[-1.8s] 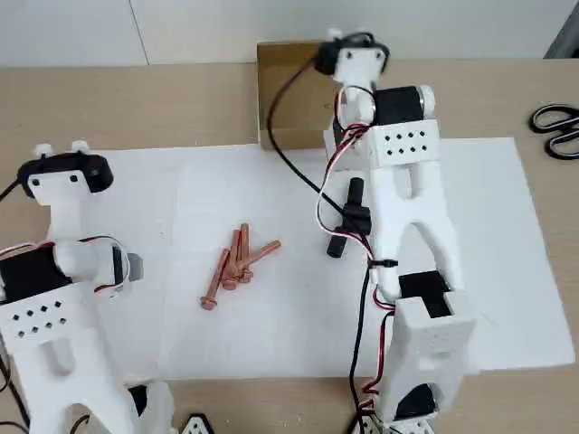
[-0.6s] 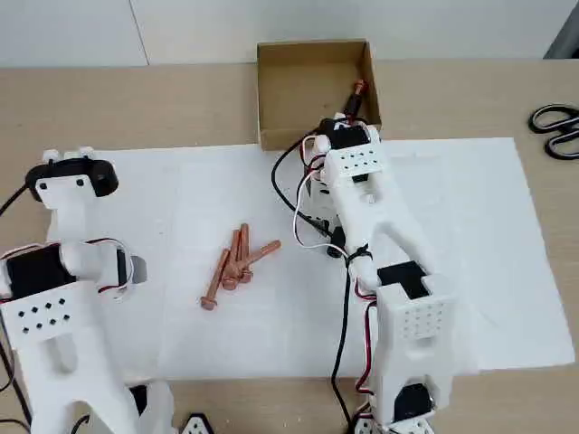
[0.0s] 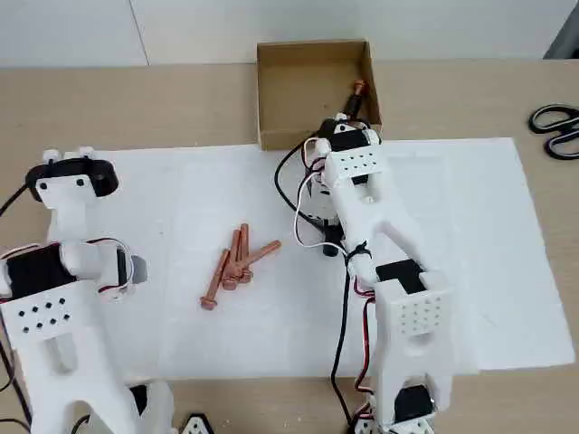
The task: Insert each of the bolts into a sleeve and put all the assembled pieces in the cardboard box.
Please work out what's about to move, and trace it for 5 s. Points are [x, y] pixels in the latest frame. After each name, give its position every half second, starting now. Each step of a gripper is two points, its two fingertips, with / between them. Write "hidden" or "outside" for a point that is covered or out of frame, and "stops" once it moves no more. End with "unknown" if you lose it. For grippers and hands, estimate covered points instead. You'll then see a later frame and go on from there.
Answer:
black sleeve: [333, 241] [361, 240] [389, 239] [408, 239] [391, 240] [381, 241] [382, 241] [384, 243] [393, 239] [401, 228] [402, 230]
left gripper: [109, 277]/[145, 270] [109, 277]/[144, 270] [109, 277]/[144, 270] [109, 277]/[144, 270] [109, 277]/[144, 270] [109, 277]/[144, 270] [109, 277]/[144, 270] [109, 277]/[144, 270] [121, 270]/[156, 266] [149, 264]/[186, 267] [176, 273]/[212, 282]
right gripper: [324, 233]/[343, 235] [352, 232]/[371, 234] [379, 231]/[398, 234] [398, 231]/[417, 233] [382, 233]/[401, 234] [370, 235]/[392, 235] [370, 237]/[393, 237] [374, 240]/[396, 239] [383, 236]/[403, 235] [391, 227]/[411, 226] [392, 228]/[412, 227]

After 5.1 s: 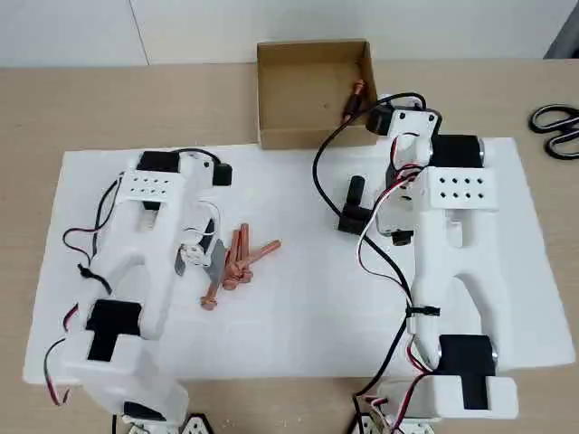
copper-colored bolt: [215, 280] [205, 277] [199, 273] [194, 251] [189, 218] [198, 208] [212, 207] [218, 200] stops
left gripper: [179, 274]/[215, 284] [184, 278]/[213, 286] [188, 278]/[205, 284] [186, 254]/[199, 260] [178, 222]/[189, 230] [185, 209]/[191, 220] [197, 202]/[198, 216] [199, 180]/[200, 197] [198, 156]/[197, 174] [207, 152]/[185, 163] [223, 187]/[201, 203]

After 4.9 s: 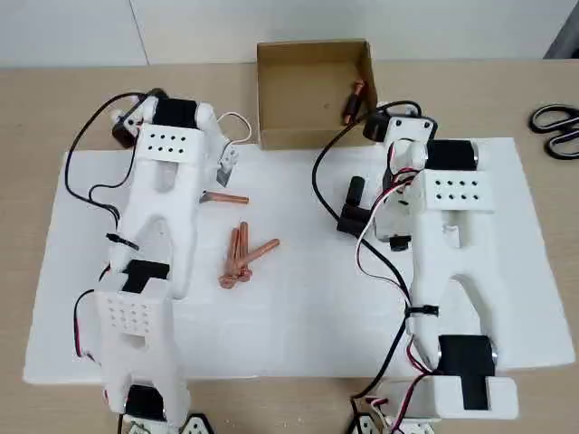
copper-colored bolt: [217, 196] [217, 196] [217, 197] [218, 197] [220, 185] [203, 193] [204, 222] [202, 215] [193, 190] [184, 179] [182, 179]
black sleeve: [399, 235] [399, 237] [399, 237] [399, 237] [399, 237] [399, 237] [399, 235] [399, 233] [398, 219] [392, 217] hidden
left gripper: [223, 185]/[200, 202] [219, 191]/[203, 210] [210, 188]/[196, 207] [209, 188]/[197, 206] [215, 172]/[202, 183] [211, 178]/[196, 179] [213, 212]/[199, 210] [211, 205]/[196, 203] [201, 176]/[186, 175] [190, 161]/[174, 163] [186, 158]/[170, 161]
right gripper: [389, 233]/[409, 232] [389, 235]/[409, 234] [389, 235]/[409, 234] [389, 235]/[409, 234] [389, 235]/[409, 234] [389, 235]/[409, 234] [389, 233]/[409, 232] [389, 231]/[409, 230] [387, 221]/[409, 217] [379, 222]/[404, 214] [369, 240]/[393, 233]

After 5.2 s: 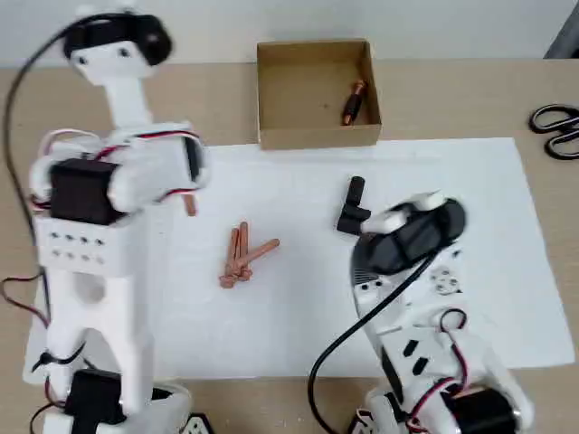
copper-colored bolt: [185, 180] [221, 187] [251, 195] [257, 207] [271, 219] [276, 224] [277, 236] [278, 249] [279, 262] [282, 266] [292, 269]
black sleeve: hidden hidden [322, 263] [298, 262] [292, 263] [291, 266] stops
left gripper: [188, 157]/[172, 161] [225, 162]/[206, 164] [256, 169]/[233, 170] [260, 183]/[238, 185] [275, 195]/[253, 197] [282, 201]/[259, 202] [282, 215]/[260, 215] [282, 232]/[261, 230] [282, 248]/[262, 246] [290, 259]/[263, 249] [276, 236]/[231, 228]
right gripper: [361, 250]/[385, 243] [338, 260]/[359, 251] [314, 267]/[333, 257] [288, 266]/[307, 256] [281, 266]/[301, 256] [280, 269]/[300, 259] [280, 270]/[299, 260] [280, 272]/[299, 261] [280, 273]/[299, 262] [280, 274]/[299, 263] [280, 267]/[300, 259]

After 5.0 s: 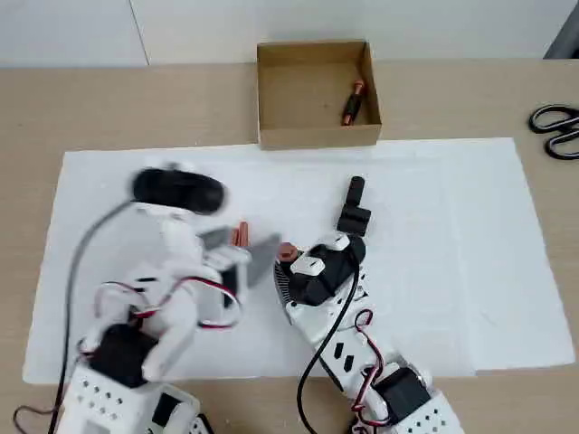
copper-colored bolt: [292, 269] [331, 248] hidden hidden hidden hidden hidden [319, 99] stops
black sleeve: [292, 269] [331, 250] hidden hidden hidden hidden hidden [319, 108] stops
left gripper: [276, 236]/[231, 228] [130, 203]/[83, 225] [136, 225]/[84, 238] [142, 246]/[86, 251] [147, 255]/[91, 259] stops
right gripper: [280, 267]/[300, 259] [320, 247]/[341, 241] [342, 146]/[362, 141] [350, 69]/[368, 64] [311, 84]/[329, 79] [309, 93]/[332, 89] [309, 81]/[338, 75] [328, 86]/[360, 82] [332, 136]/[363, 135] [337, 171]/[367, 173] [343, 182]/[369, 184]

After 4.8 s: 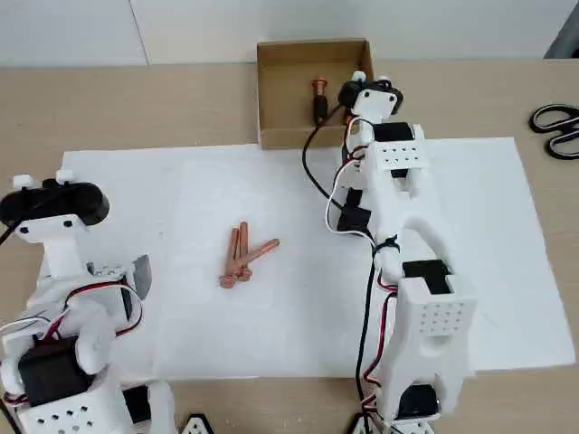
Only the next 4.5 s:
black sleeve: [355, 191] [356, 192] [363, 192] [383, 190] [399, 208] [393, 244] [392, 242] [391, 242] [392, 230] [400, 223]
left gripper: [147, 255]/[90, 262] [147, 255]/[90, 262] [147, 255]/[90, 262] [147, 255]/[90, 262] [147, 255]/[90, 262] [147, 255]/[90, 262] [147, 255]/[90, 262] [147, 255]/[90, 262] [147, 254]/[90, 261] [186, 245]/[132, 243]
right gripper: [343, 180]/[371, 183] [343, 184]/[366, 187] [353, 186]/[373, 188] [374, 185]/[393, 186] [389, 202]/[409, 203] [383, 239]/[403, 238] [381, 242]/[403, 241] [381, 242]/[401, 240] [382, 229]/[402, 228] [390, 222]/[410, 222]

